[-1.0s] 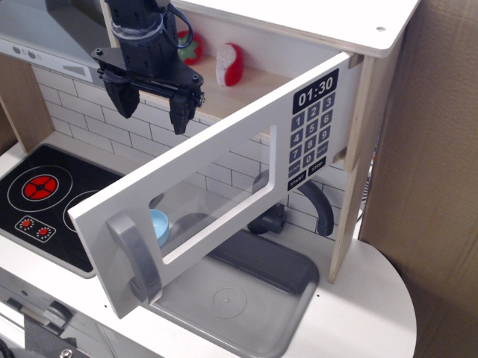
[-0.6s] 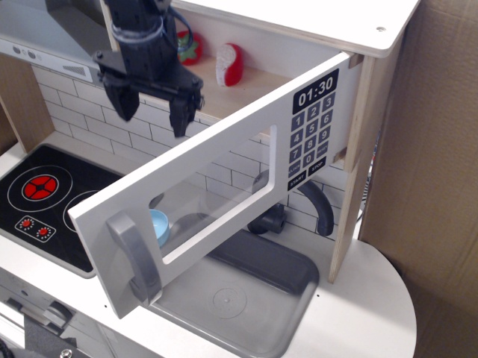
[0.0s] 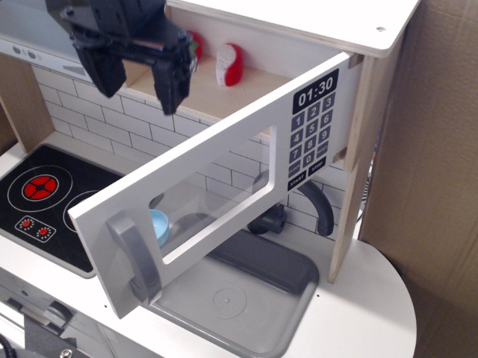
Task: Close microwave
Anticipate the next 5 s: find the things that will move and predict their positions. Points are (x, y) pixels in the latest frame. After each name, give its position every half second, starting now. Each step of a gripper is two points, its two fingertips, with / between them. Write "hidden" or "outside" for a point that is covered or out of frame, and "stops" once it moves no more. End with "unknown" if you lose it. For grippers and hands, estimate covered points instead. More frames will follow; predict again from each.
white microwave door: (221, 183) (221, 183) (221, 183) (214, 168) (202, 117) (202, 114) (203, 111) (206, 103) (222, 74) (229, 68) (231, 66)
black robot gripper: (108, 96)/(169, 114) (139, 92)/(205, 111) (178, 113)/(241, 138) (155, 106)/(208, 143) (96, 58)/(142, 95) (108, 60)/(173, 100) (134, 111)/(195, 140) (157, 144)/(214, 163) (167, 101)/(217, 122) (166, 90)/(216, 108) (161, 95)/(211, 113)

